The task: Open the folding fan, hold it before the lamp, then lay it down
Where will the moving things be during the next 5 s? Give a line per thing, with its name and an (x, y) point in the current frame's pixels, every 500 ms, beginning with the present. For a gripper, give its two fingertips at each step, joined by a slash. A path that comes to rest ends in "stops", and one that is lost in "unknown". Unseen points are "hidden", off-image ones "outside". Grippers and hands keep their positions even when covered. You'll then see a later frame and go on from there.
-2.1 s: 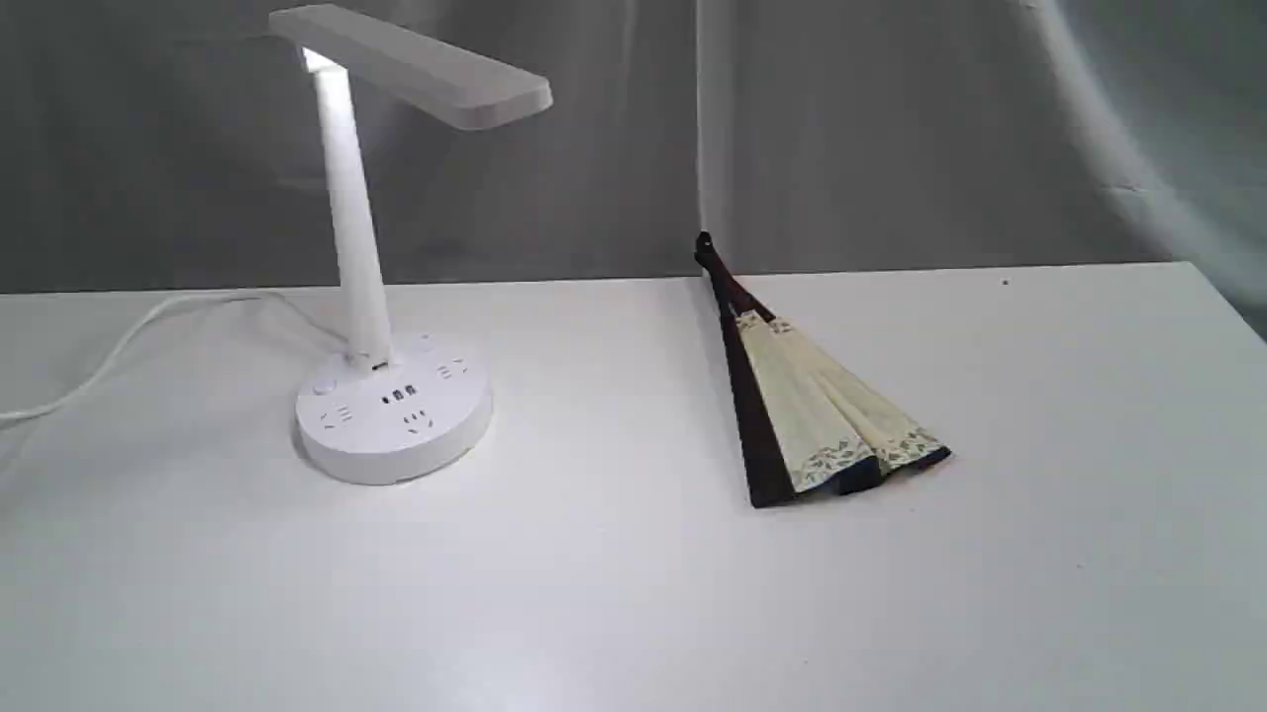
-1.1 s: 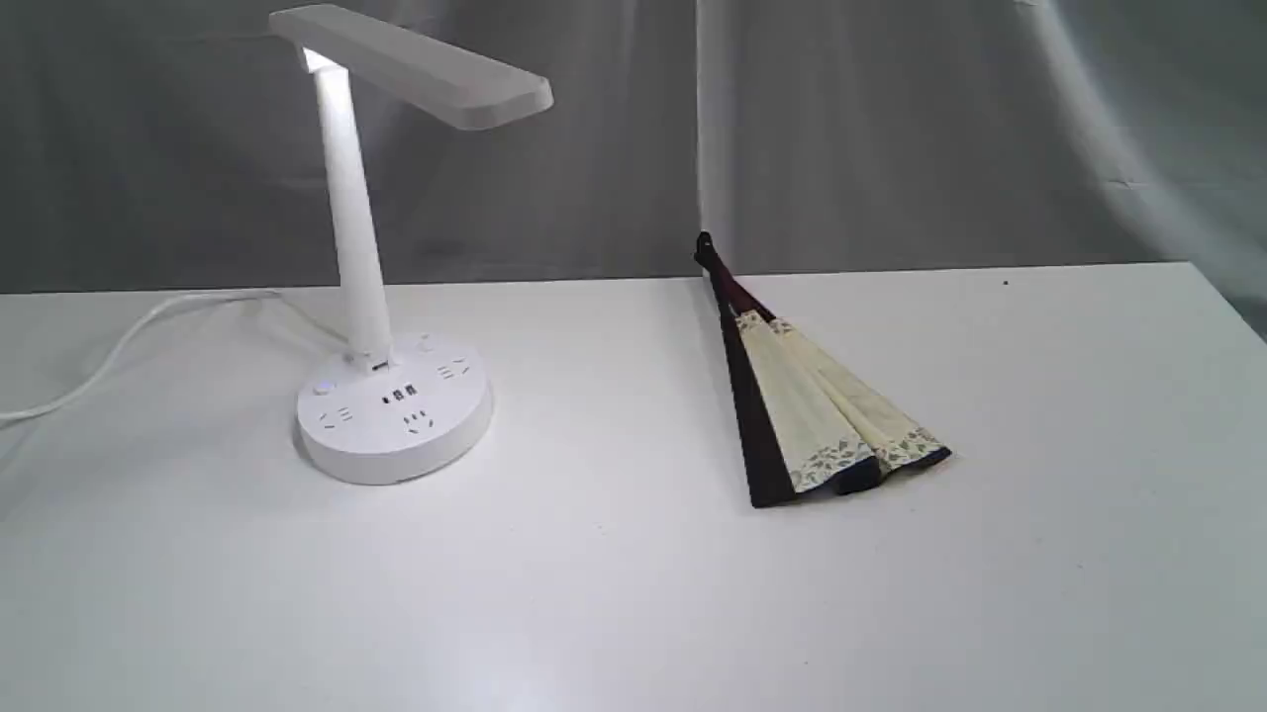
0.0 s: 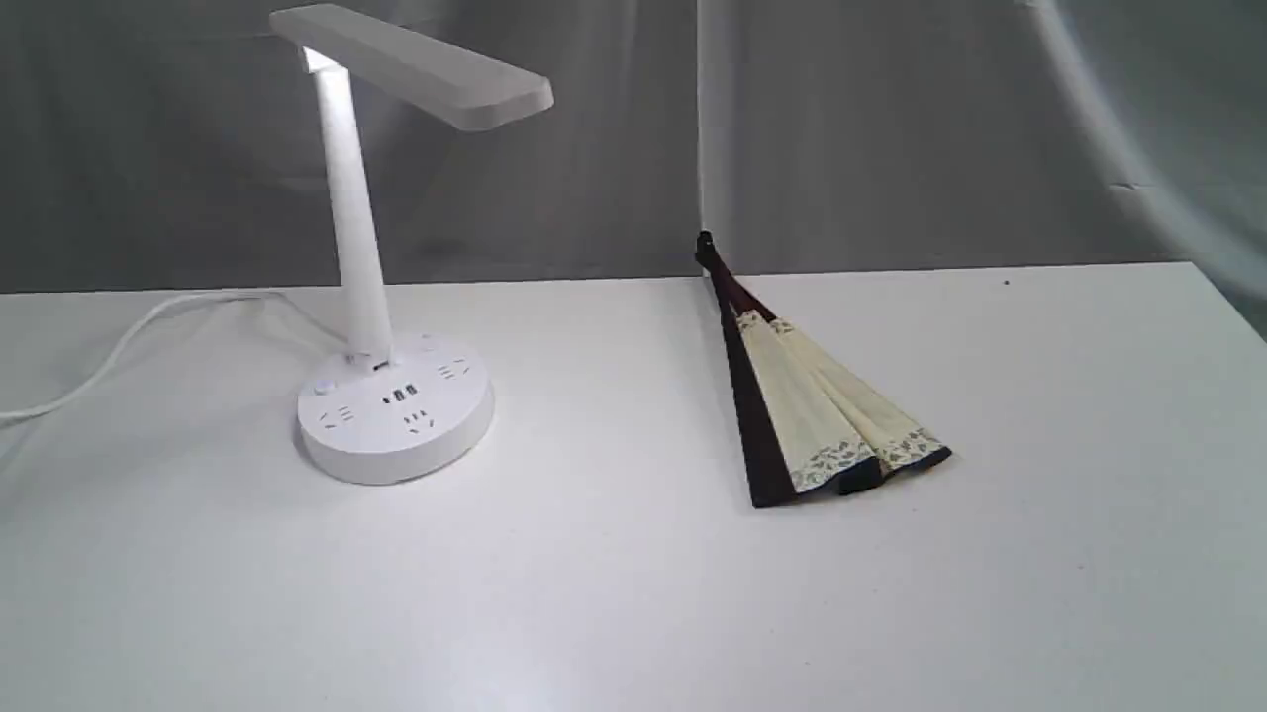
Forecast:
cream folding fan with dark ribs: (808, 401) (808, 401) (808, 401) (808, 401) (808, 401) (808, 401) (808, 401) (808, 401) (808, 403) (801, 424) (786, 513)
robot's left gripper: outside outside outside outside outside (57, 471)/(69, 469) (85, 509)/(130, 501) (96, 504)/(142, 494) stops
robot's right gripper: outside outside outside (1235, 413)/(1235, 413) (1104, 387)/(1166, 391) (926, 354)/(986, 350) (820, 375)/(887, 363) (800, 415)/(871, 401) (798, 459)/(863, 438) (842, 499)/(873, 466) (876, 603)/(892, 565)

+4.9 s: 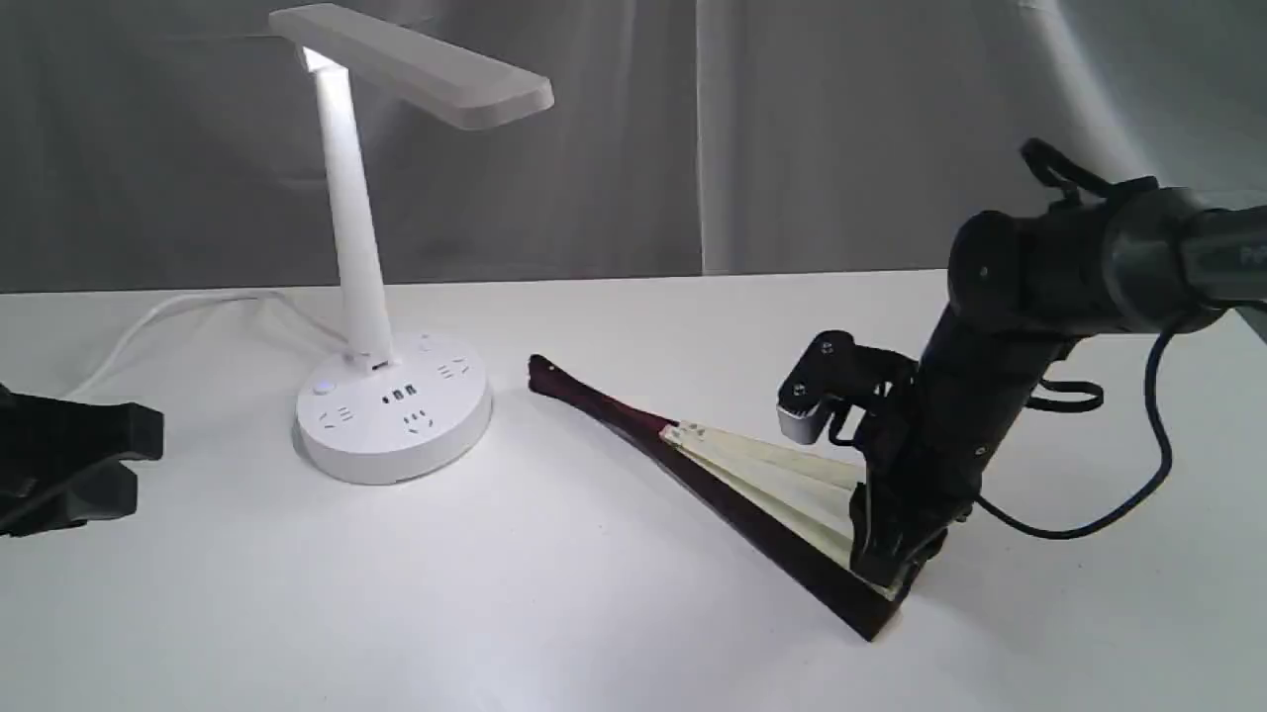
cream folding fan with dark ribs: (776, 492) (824, 593) (863, 556) (903, 518) (903, 518) (904, 518) (905, 518) (906, 518) (901, 536) (895, 563) (891, 579)
robot's right gripper: (865, 584)/(883, 546) (940, 684)/(946, 646) (1043, 587)/(1037, 538) (1005, 536)/(1003, 454) (814, 435)/(873, 389) (624, 353)/(692, 385) (559, 379)/(625, 408) (539, 430)/(605, 453) (512, 521)/(578, 542) (517, 626)/(585, 624) (556, 527)/(637, 543)

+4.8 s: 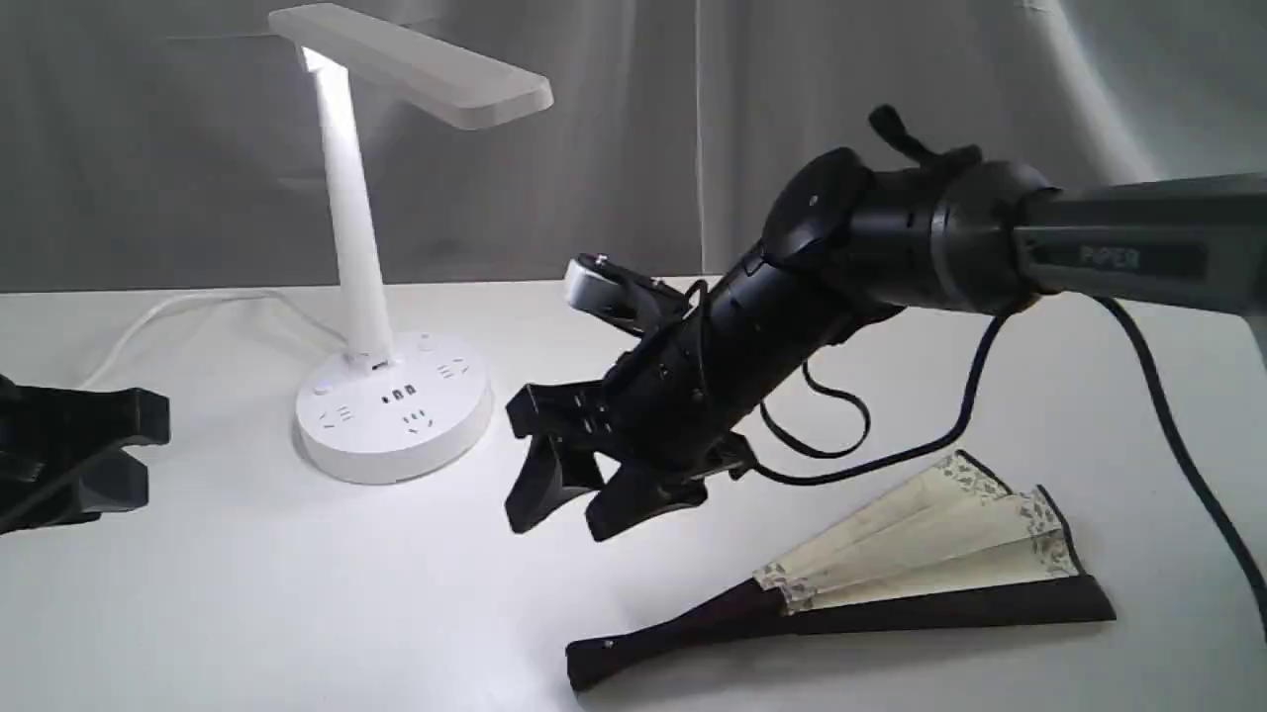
cream folding fan with dark ribs: (891, 579) (891, 579) (891, 579) (891, 580) (885, 579) (853, 554) (812, 526) (796, 514) stops
robot's right gripper: (510, 518)/(586, 527) (716, 515)/(805, 537) (816, 520)/(909, 556) (826, 513)/(913, 553) (840, 550)/(929, 586) (804, 517)/(890, 522) (781, 504)/(854, 479) (734, 426)/(809, 404) (774, 473)/(860, 470) (845, 535)/(933, 560) (806, 517)/(879, 573)

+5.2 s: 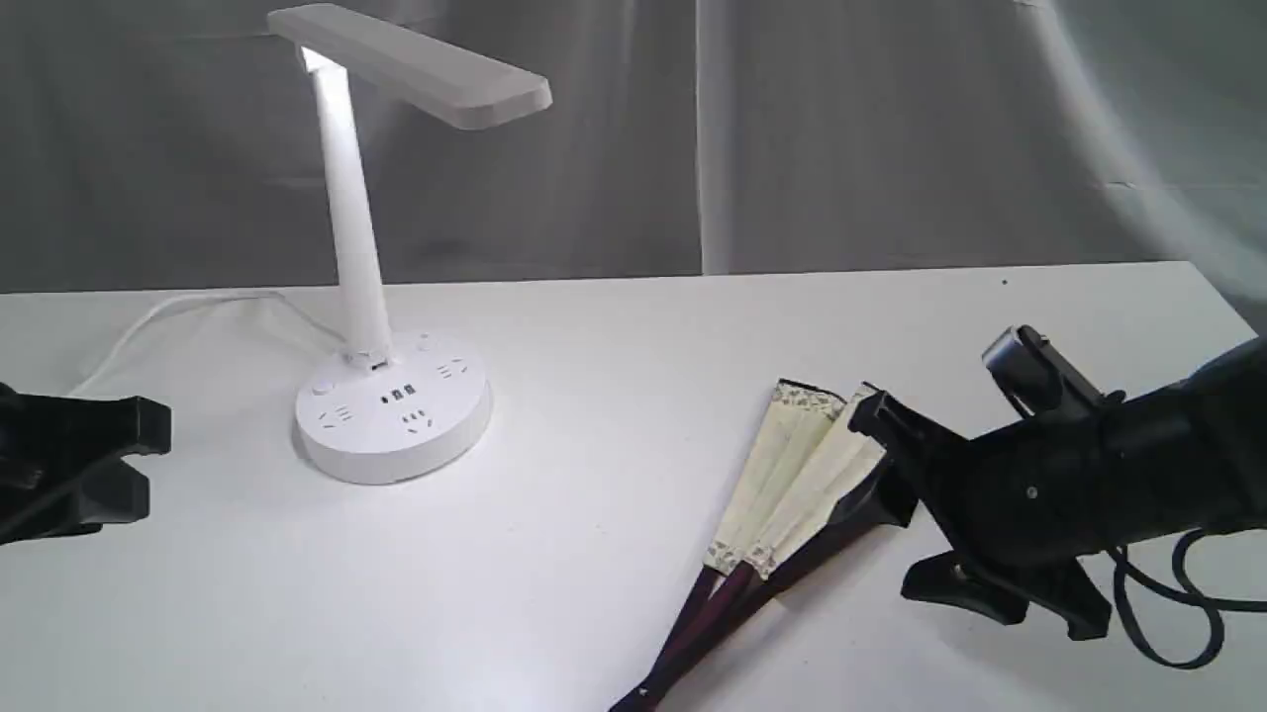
cream folding fan with dark ribs: (796, 514) (796, 514) (796, 514) (796, 514) (774, 506) (760, 461) (760, 447) (762, 435) (820, 441) stops
robot's left gripper: (111, 506)/(155, 493) (116, 504)/(159, 491) (116, 502)/(160, 489) (116, 500)/(159, 487) (116, 500)/(159, 487) (116, 504)/(160, 490) (143, 503)/(183, 492) (222, 505)/(252, 501) (336, 419)/(346, 422) (362, 411)/(366, 411) (273, 524)/(273, 525)
robot's right gripper: (832, 519)/(902, 583) (823, 508)/(871, 571) (785, 547)/(825, 610) (781, 520)/(817, 575) (778, 537)/(787, 551) (761, 472)/(766, 482) (775, 461)/(778, 471) (780, 456)/(784, 465) (830, 461)/(834, 470) (835, 477)/(839, 486) (834, 472)/(838, 481)

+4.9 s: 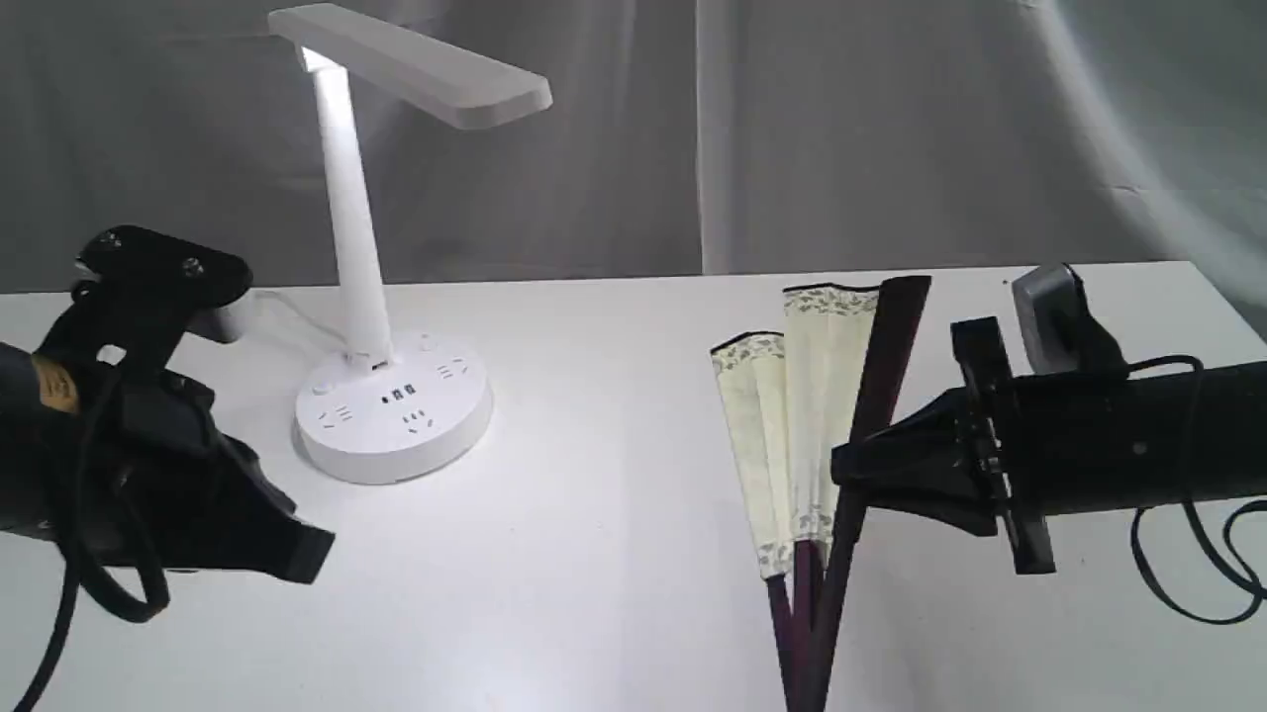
cream folding fan with dark ribs: (818, 451) (818, 451) (816, 449) (814, 443) (814, 441) (814, 439) (759, 430) (726, 429) (726, 436) (737, 443) (755, 440)
robot's left gripper: (290, 525)/(290, 525) (285, 525)/(285, 525) (280, 418)/(280, 418) (406, 456)/(445, 441) (572, 455)/(596, 402) (651, 465)/(655, 402) (684, 417)/(685, 355) (691, 411)/(692, 374) (699, 407)/(699, 402) (702, 394)/(702, 392) (703, 395)/(703, 393)
robot's right gripper: (834, 472)/(838, 481) (834, 472)/(838, 481) (834, 472)/(838, 481) (834, 471)/(838, 479) (834, 470)/(837, 478) (833, 466)/(837, 474) (769, 471)/(773, 478) (745, 461)/(749, 469) (744, 465)/(751, 479) (747, 410)/(768, 452) (768, 397)/(778, 415)

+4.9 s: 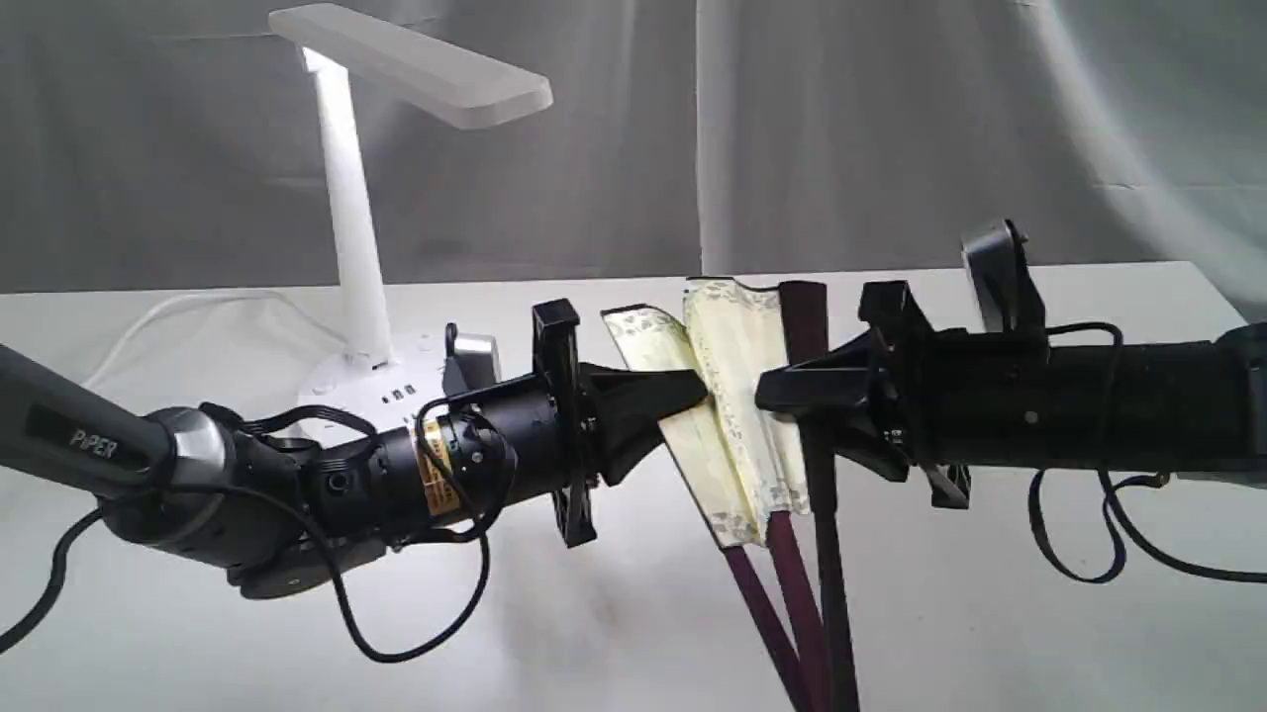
cream folding fan with dark ribs: (754, 441) (758, 437) (766, 404) (772, 373) (782, 352) (823, 321) (847, 311) (872, 306) (872, 328) (869, 336) (796, 332)
robot's left gripper: (703, 396)/(703, 394) (700, 393)/(700, 391) (685, 330)/(685, 328) (649, 293)/(649, 291) (614, 307)/(614, 305) (602, 323)/(602, 321) (585, 339)/(585, 336) (565, 362)/(565, 359) (574, 371)/(574, 368) (575, 376)/(574, 373) (517, 364)/(517, 361)
robot's right gripper: (761, 390)/(776, 419) (775, 394)/(780, 403) (812, 350)/(816, 361) (825, 304)/(827, 314) (897, 275)/(897, 285) (1001, 257)/(1001, 268) (1126, 246)/(1125, 256) (1194, 250)/(1191, 261) (1262, 323)/(1259, 334) (1265, 342)/(1262, 353) (1236, 330)/(1232, 342)

